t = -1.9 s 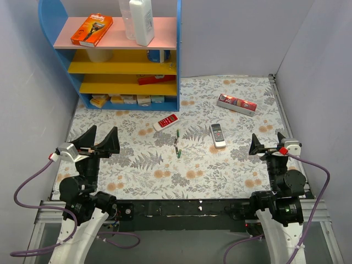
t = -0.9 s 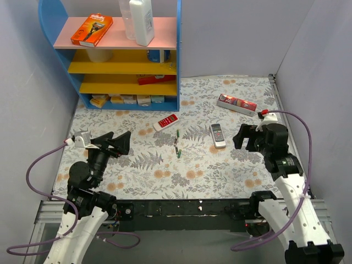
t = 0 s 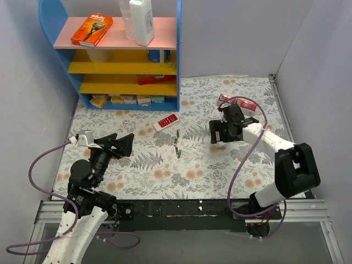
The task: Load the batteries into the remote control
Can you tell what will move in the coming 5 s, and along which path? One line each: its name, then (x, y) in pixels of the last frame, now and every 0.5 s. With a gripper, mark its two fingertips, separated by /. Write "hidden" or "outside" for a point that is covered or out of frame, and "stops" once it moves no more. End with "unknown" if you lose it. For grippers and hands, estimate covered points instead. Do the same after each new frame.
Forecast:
white remote control: (218, 136) (218, 136) (217, 136) (214, 139) (199, 137) (186, 141) (178, 145) (175, 147) (172, 144) (168, 137) (165, 138)
robot's left gripper: (116, 133)/(133, 133) (116, 133)/(133, 133) (122, 134)/(139, 135) (138, 134)/(153, 139) (155, 127)/(165, 132) (169, 128)/(173, 139) (174, 132)/(177, 145) (175, 138)/(175, 146) (174, 139)/(174, 143) (163, 129)/(168, 127) (159, 133)/(164, 129)
robot's right gripper: (212, 142)/(229, 140) (211, 142)/(228, 140) (212, 142)/(225, 140) (212, 148)/(223, 146) (196, 145)/(204, 141) (185, 153)/(189, 146) (179, 158)/(181, 150) (176, 158)/(178, 150) (175, 159)/(177, 150) (174, 155)/(183, 142) (166, 153)/(176, 143)

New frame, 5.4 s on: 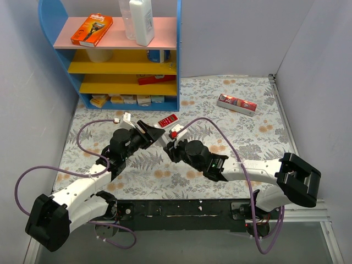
white remote control: (163, 139) (162, 142) (164, 142) (162, 145) (160, 147) (157, 147) (155, 143) stops
white battery cover: hidden hidden (174, 152) (172, 154) (171, 155) (169, 154) (168, 149) stops
robot's left gripper: (158, 135)/(164, 130) (154, 133)/(163, 128) (159, 137)/(165, 144) (163, 139)/(163, 149) (162, 143)/(163, 145) (153, 139)/(153, 140) (150, 136)/(150, 136) stops
robot's right gripper: (164, 148)/(167, 144) (164, 148)/(166, 146) (170, 150)/(172, 148) (170, 157)/(170, 154) (169, 159)/(169, 155) (168, 156)/(173, 149) (164, 152)/(169, 147) (163, 149)/(167, 145) (163, 147)/(166, 144) (167, 148)/(169, 147) (170, 149)/(174, 148)

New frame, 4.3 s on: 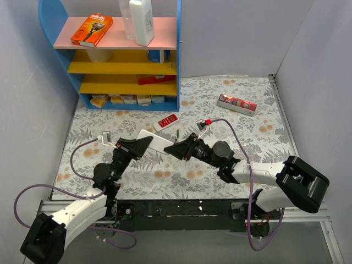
white battery cover: (168, 148) (169, 148) (169, 148) (170, 149) (171, 150) (172, 151) (175, 151) (182, 154) (191, 156) (196, 162) (197, 161)
robot's right gripper: (165, 147)/(167, 146) (171, 149)/(173, 148) (168, 146)/(172, 144) (166, 144)/(169, 143) (168, 145)/(171, 144) (170, 146)/(172, 146) (173, 147)/(175, 147) (181, 147)/(181, 147) (196, 147)/(196, 147) (195, 156)/(195, 156) (197, 155)/(199, 155)

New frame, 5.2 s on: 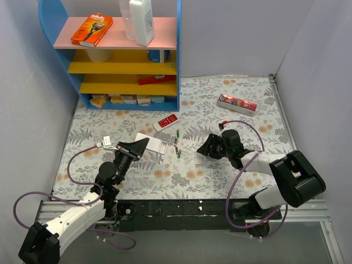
black battery: (177, 150) (177, 150) (177, 150) (177, 150) (177, 150) (177, 150) (177, 150) (177, 149) (177, 148) (172, 143) (167, 141)
robot's right gripper: (198, 150)/(205, 152) (200, 141)/(215, 141) (180, 146)/(193, 143) (179, 148)/(189, 146) (177, 139)/(184, 138) (175, 141)/(180, 140) (176, 148)/(180, 147) (176, 148)/(177, 147) (179, 146)/(179, 146) (170, 138)/(170, 138) (168, 136)/(168, 136)

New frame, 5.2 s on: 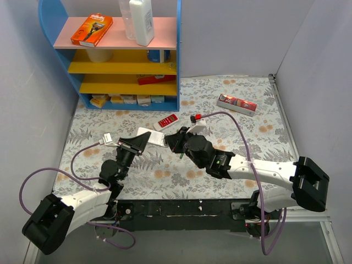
white remote control: (153, 137) (155, 143) (156, 148) (158, 149) (159, 148) (159, 143) (160, 142) (161, 145) (159, 140) (156, 138) (155, 137)
black battery: (166, 141) (171, 139) (176, 143) (178, 150) (178, 156) (180, 144) (179, 136) (177, 136) (174, 139) (171, 141) (170, 141)
robot's left gripper: (149, 132)/(150, 131) (150, 136)/(151, 135) (151, 157)/(152, 155) (153, 157)/(154, 155) (155, 143)/(156, 141) (155, 135)/(155, 135) (157, 138)/(158, 138) (158, 138)/(159, 138) (156, 134)/(157, 134) (153, 132)/(154, 132) (152, 131)/(153, 131)
robot's right gripper: (167, 136)/(168, 136) (169, 135)/(170, 135) (186, 139)/(187, 139) (190, 141)/(190, 141) (179, 152)/(179, 152) (178, 142)/(179, 142) (180, 130)/(181, 130) (179, 132)/(179, 132) (176, 134)/(176, 134) (173, 136)/(173, 136) (171, 136)/(172, 136)

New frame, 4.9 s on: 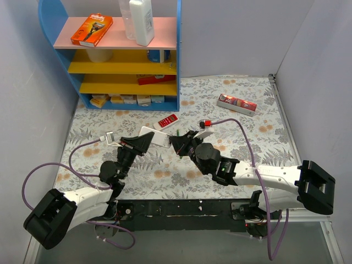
white remote control: (155, 137) (155, 136) (159, 146) (159, 158) (158, 163) (156, 166) (163, 167) (168, 169) stops
black battery: (170, 141) (173, 140) (188, 151) (195, 156) (199, 156) (201, 156) (203, 157) (203, 158) (202, 160) (192, 161) (183, 162)
robot's left gripper: (152, 131)/(153, 131) (150, 131)/(151, 131) (155, 142)/(156, 141) (156, 155)/(157, 153) (151, 162)/(160, 151) (146, 170)/(159, 157) (153, 176)/(167, 167) (161, 185)/(177, 179) (148, 183)/(168, 180) (151, 175)/(169, 172) (153, 173)/(167, 169)
robot's right gripper: (172, 136)/(172, 136) (175, 135)/(175, 135) (189, 149)/(190, 149) (199, 154)/(199, 154) (200, 152)/(201, 152) (203, 152)/(203, 152) (204, 153)/(204, 153) (204, 152)/(205, 152) (202, 156)/(203, 156) (192, 157)/(193, 157) (181, 157)/(181, 157)

